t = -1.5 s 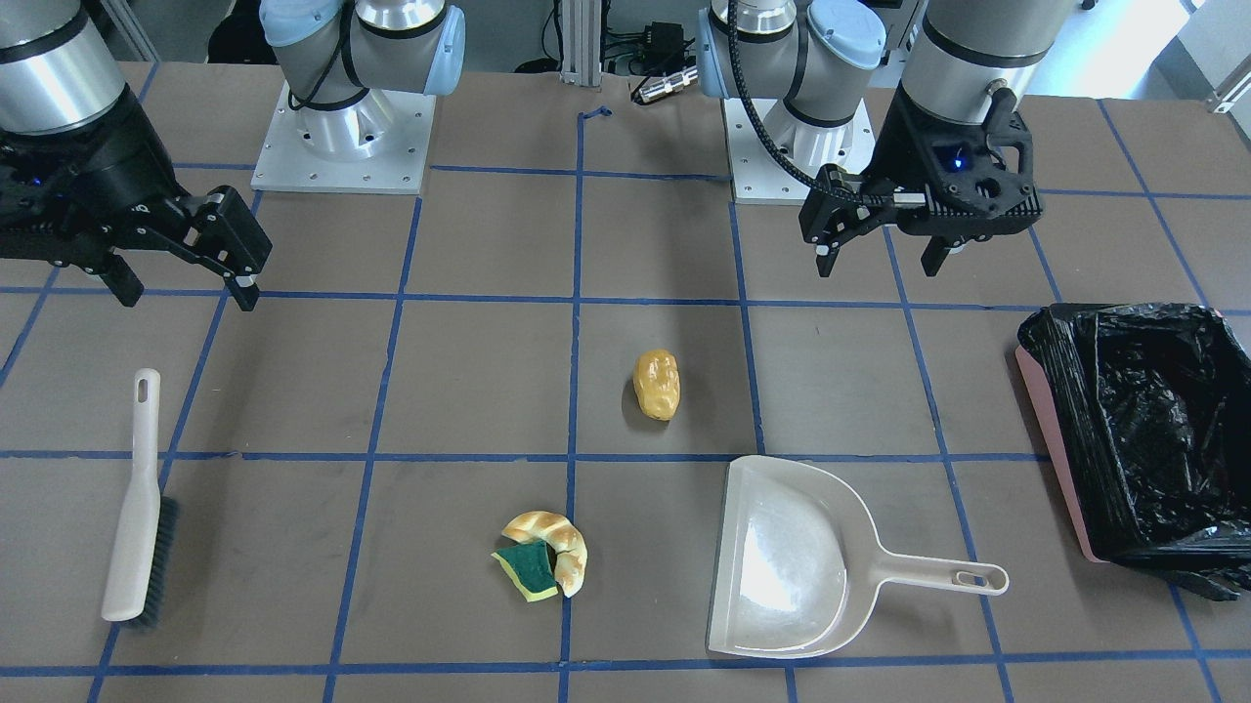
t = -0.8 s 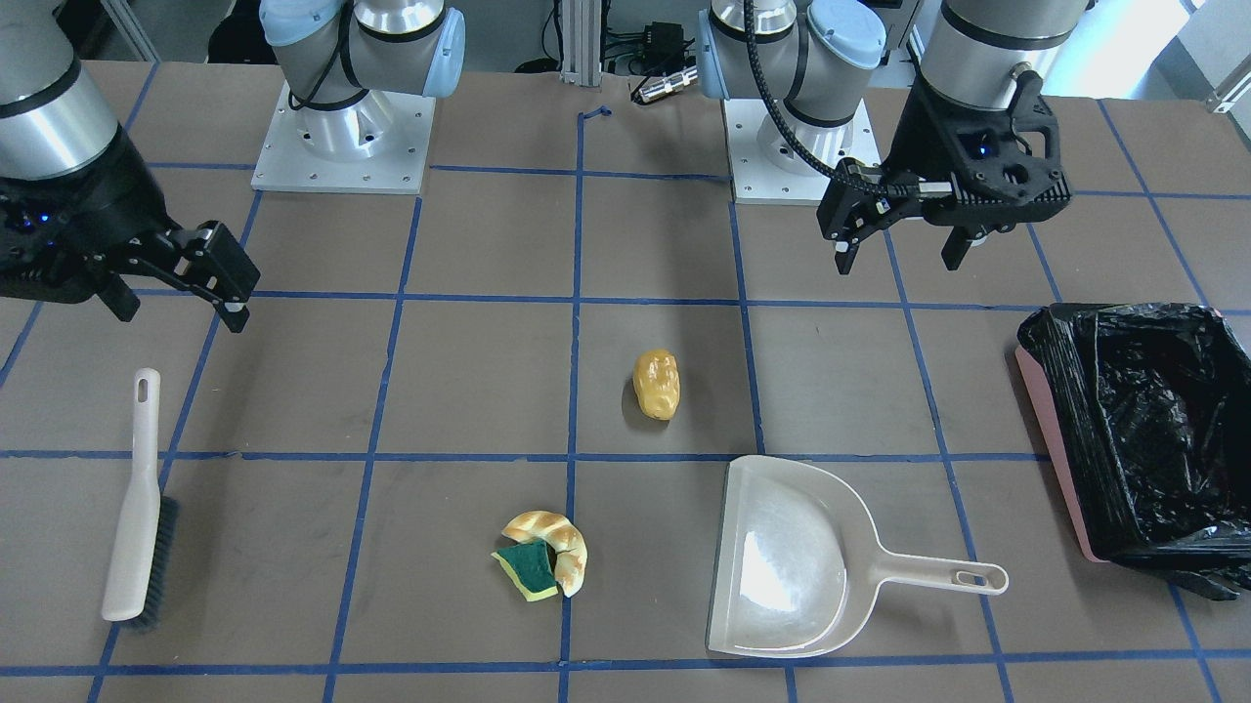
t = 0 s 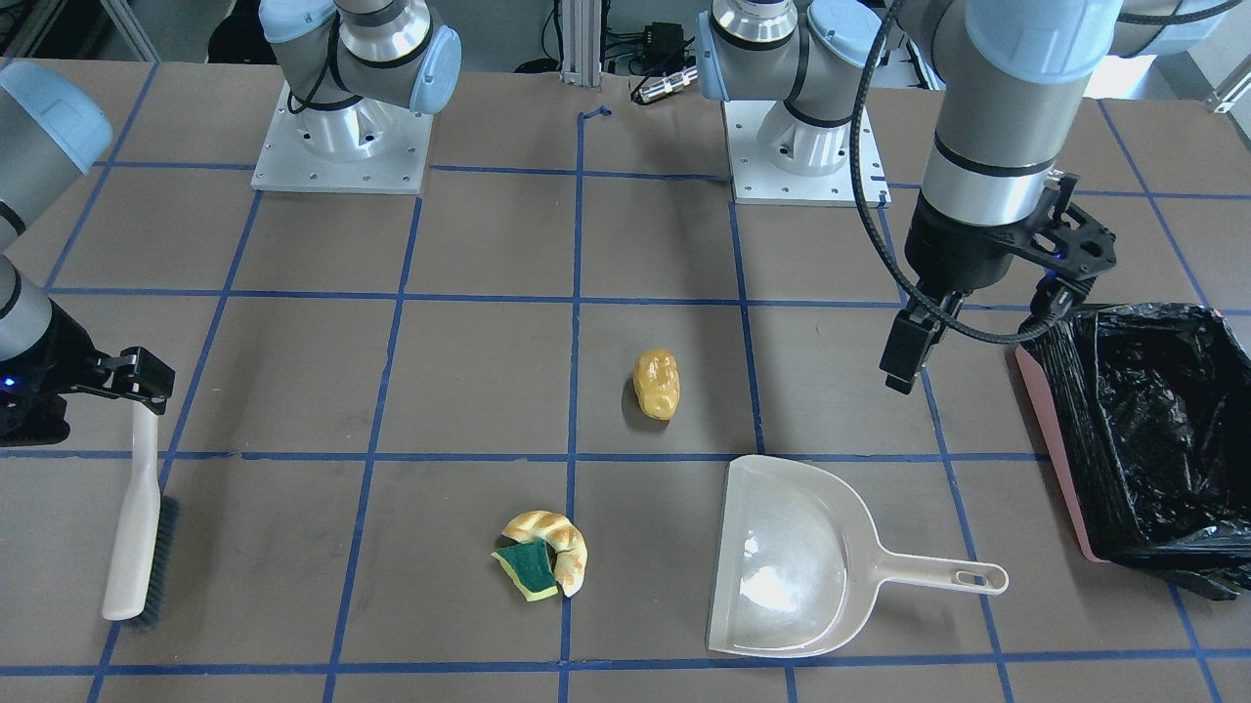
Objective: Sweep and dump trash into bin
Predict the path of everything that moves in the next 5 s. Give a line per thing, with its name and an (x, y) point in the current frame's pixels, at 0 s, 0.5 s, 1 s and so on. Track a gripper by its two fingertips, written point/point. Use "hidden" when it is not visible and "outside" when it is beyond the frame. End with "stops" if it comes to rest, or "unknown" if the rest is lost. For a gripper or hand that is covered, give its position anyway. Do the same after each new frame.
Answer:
white hand brush: (139, 510) (139, 510) (139, 510) (137, 512) (133, 516) (179, 509) (264, 493) (350, 477) (433, 480) (513, 502) (593, 525)
white dustpan: (813, 558) (813, 558) (813, 558) (814, 559) (815, 560) (807, 560) (793, 559) (779, 559) (766, 562) (754, 569) (742, 576)
curved croissant: (553, 545) (553, 545) (553, 545) (553, 545) (553, 545) (553, 545) (553, 545) (553, 545) (572, 540) (610, 529) (648, 518)
green and yellow sponge: (526, 570) (526, 570) (526, 570) (526, 570) (526, 570) (526, 570) (526, 570) (526, 570) (551, 573) (603, 578) (654, 583)
robot's left gripper: (937, 328)/(896, 388) (953, 411)/(952, 488) (945, 490)/(958, 572) (943, 509)/(958, 588) (934, 515)/(950, 593) (933, 536)/(944, 586) (945, 566)/(952, 594) (903, 554)/(906, 582) (863, 546)/(867, 574) (864, 559)/(868, 587) (862, 562)/(866, 590)
robot's right gripper: (159, 406)/(66, 410) (185, 405)/(100, 412) (197, 399)/(122, 405) (188, 399)/(127, 404) (166, 404)/(143, 405) (200, 394)/(177, 392) (338, 368)/(316, 362) (443, 356)/(423, 349) (514, 381)/(495, 374) (562, 415)/(541, 414) (641, 415)/(621, 418)

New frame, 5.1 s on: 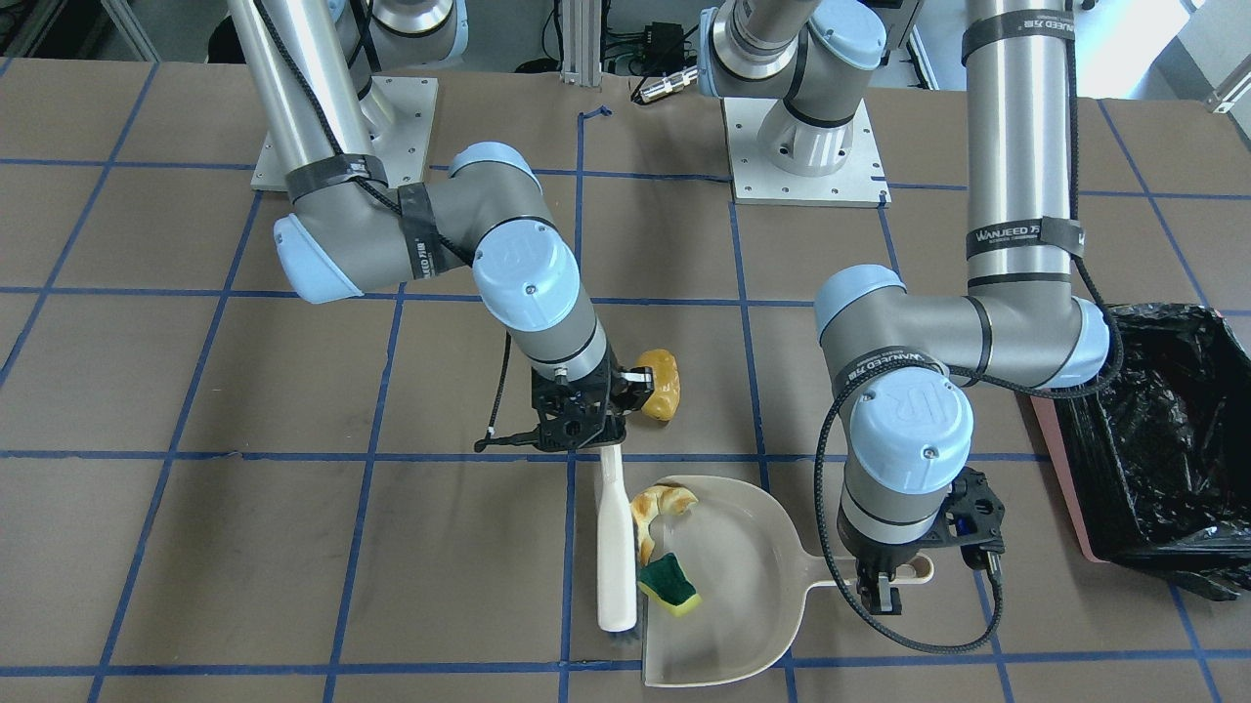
white hand brush: (616, 531) (576, 523) (564, 517) (607, 515) (633, 514) (568, 444) (544, 390) (588, 370) (632, 350) (670, 355) (607, 382)
white dustpan: (739, 578) (737, 577) (729, 573) (709, 563) (698, 557) (744, 530) (773, 496) (771, 460) (769, 424) (768, 413) (768, 411)
yellow-brown potato: (657, 385) (657, 385) (657, 385) (657, 385) (657, 385) (657, 385) (660, 386) (667, 388) (674, 390) (729, 388) (768, 384)
curved croissant: (659, 516) (652, 516) (654, 516) (677, 518) (690, 519) (735, 495) (764, 464) (762, 432) (761, 399) stops
green and yellow sponge: (669, 584) (679, 587) (688, 590) (695, 592) (700, 594) (746, 567) (775, 532) (773, 495) (771, 458) stops
robot's left gripper: (861, 562)/(865, 590) (858, 561)/(862, 589) (840, 557)/(844, 585) (817, 541)/(819, 569) (819, 543)/(822, 571) (859, 536)/(861, 564) (908, 475)/(909, 501) (889, 412)/(891, 434) (878, 403)/(880, 424) stops
robot's right gripper: (665, 415)/(645, 418) (651, 428)/(629, 429) (595, 389)/(576, 382) (666, 392)/(647, 385) (656, 396)/(635, 392) (574, 323)/(553, 317) (604, 253)/(585, 245) (670, 231)/(654, 222) (684, 247)/(667, 242) (699, 262)/(680, 263) (652, 271)/(634, 271)

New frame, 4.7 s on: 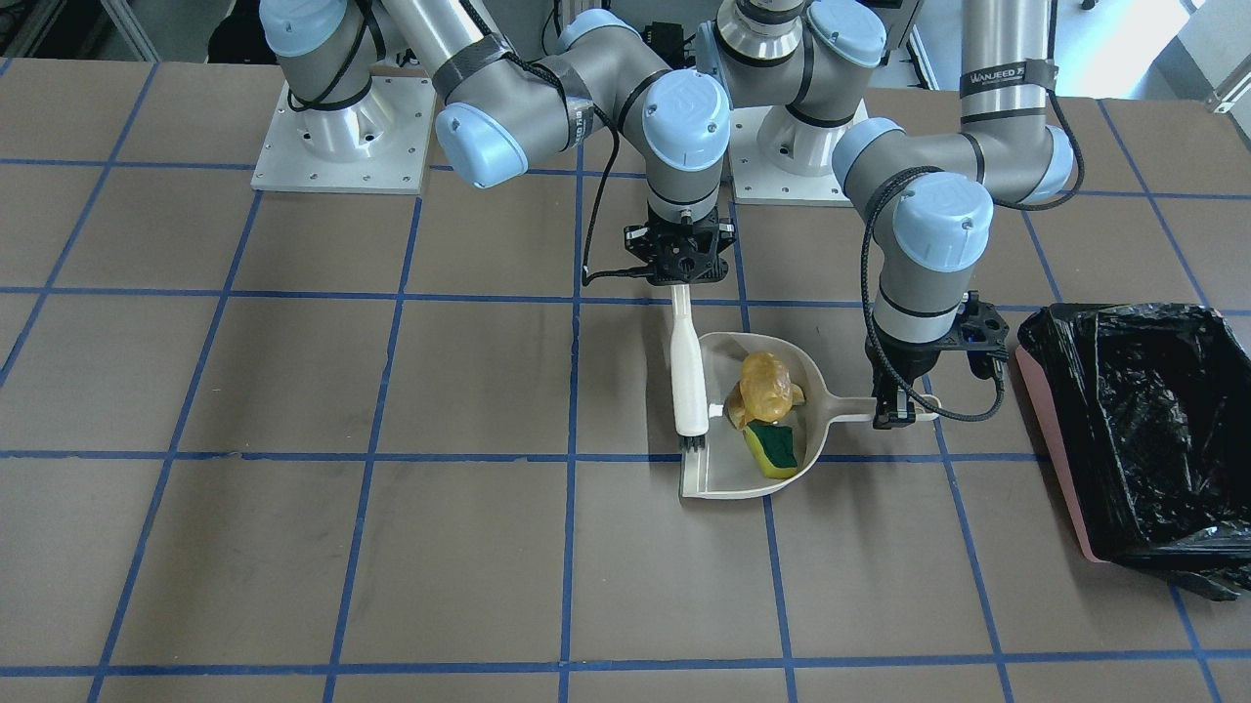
white hand brush: (686, 363) (544, 398) (402, 432) (276, 466) (167, 499) (115, 517) (121, 517) (125, 515) (128, 510) stops
white dustpan: (768, 414) (768, 408) (768, 402) (834, 401) (964, 407) (1142, 391) (1212, 405) (1237, 421) (1233, 440) (1229, 458) (1224, 459)
yellow-brown potato: (764, 387) (771, 383) (778, 379) (848, 378) (979, 381) (1157, 367) hidden hidden hidden (1110, 400) (1104, 387)
curved croissant: (760, 398) (755, 391) (749, 384) (808, 382) (929, 385) (1101, 367) (1193, 385) (1214, 398) (1188, 408) (1163, 418) (1151, 407)
green and yellow sponge: (770, 449) (769, 448) (767, 446) (834, 450) (970, 459) (1147, 437) (1219, 443) (1246, 445) (1244, 444) (1242, 444) hidden
robot's left gripper: (878, 406)/(880, 427) (875, 407)/(878, 427) (866, 401)/(868, 424) (944, 404)/(949, 430) (1128, 411)/(1142, 438) outside outside outside outside outside outside
robot's right gripper: (684, 265)/(666, 266) (622, 282)/(603, 281) (481, 303)/(460, 300) (291, 343)/(268, 339) (169, 392)/(145, 391) (152, 401)/(128, 401) (156, 403)/(133, 403) (153, 406)/(97, 405) (50, 368)/outside (74, 245)/outside (341, 257)/(229, 238)

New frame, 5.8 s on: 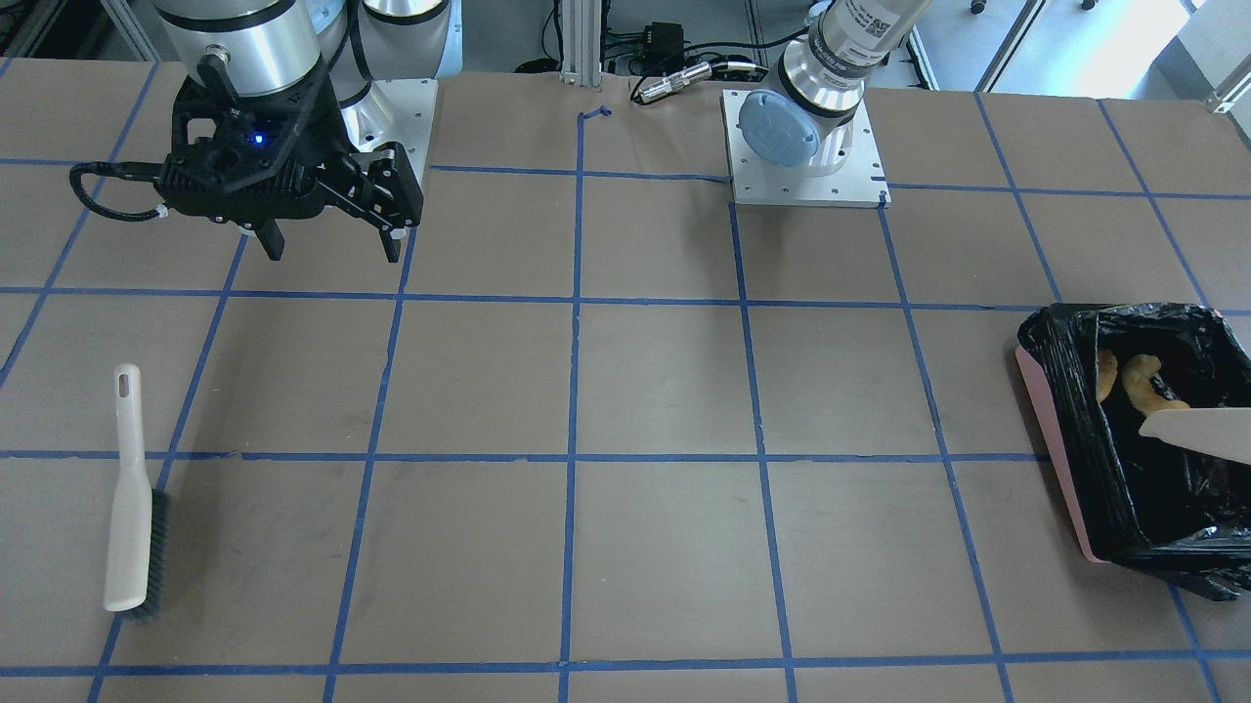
white dustpan: (1214, 434) (1214, 437) (1214, 440) (1213, 451) (1212, 463) (1096, 480) (957, 499) (877, 531) (833, 574) (816, 582) (811, 573)
green and yellow sponge: hidden hidden (1188, 472) (1173, 466) (1158, 460) stops
robot's left gripper: outside outside outside outside outside outside (1086, 503)/(1088, 530) (970, 539)/(976, 567) (940, 566)/(947, 593) (938, 568)/(946, 595) (931, 553)/(939, 580)

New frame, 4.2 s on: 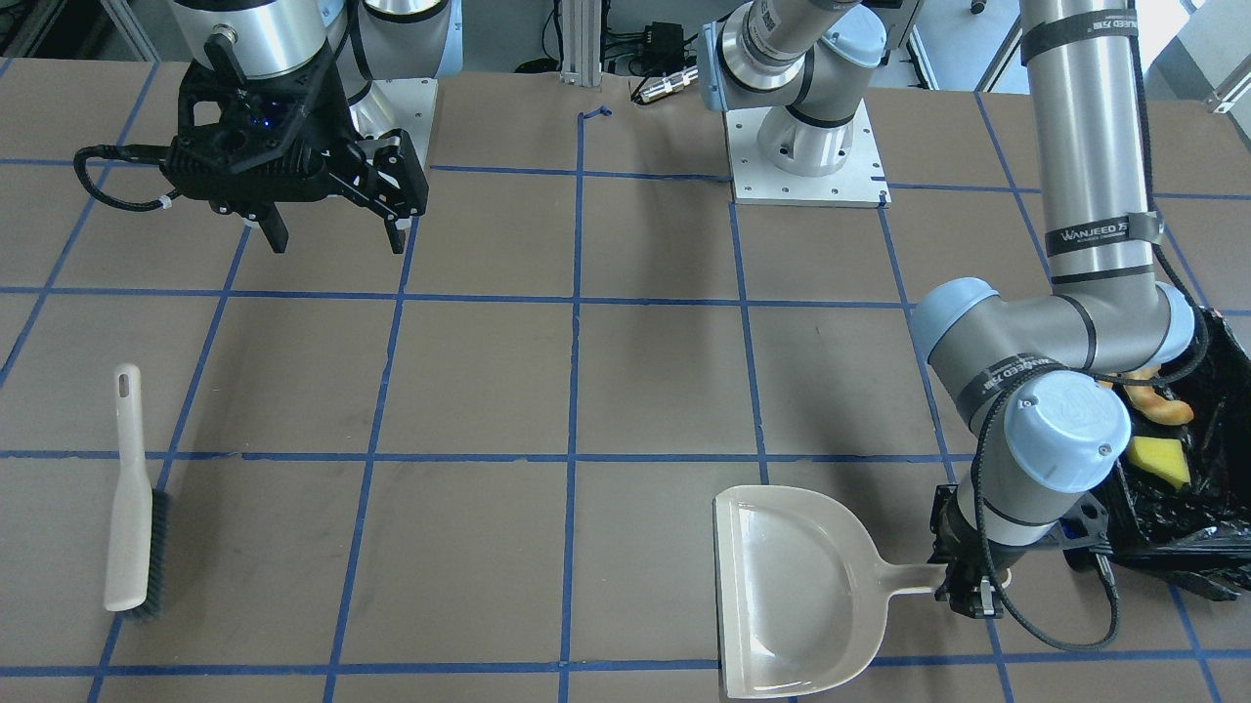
robot's left gripper: (937, 569)/(944, 596) (938, 565)/(947, 592) (926, 547)/(934, 573) (931, 539)/(939, 566) (927, 525)/(937, 566) (913, 511)/(910, 558) (979, 473)/(916, 522) (944, 411)/(857, 438) (844, 363)/(756, 374) (852, 322)/(759, 320) (906, 250)/(810, 250)

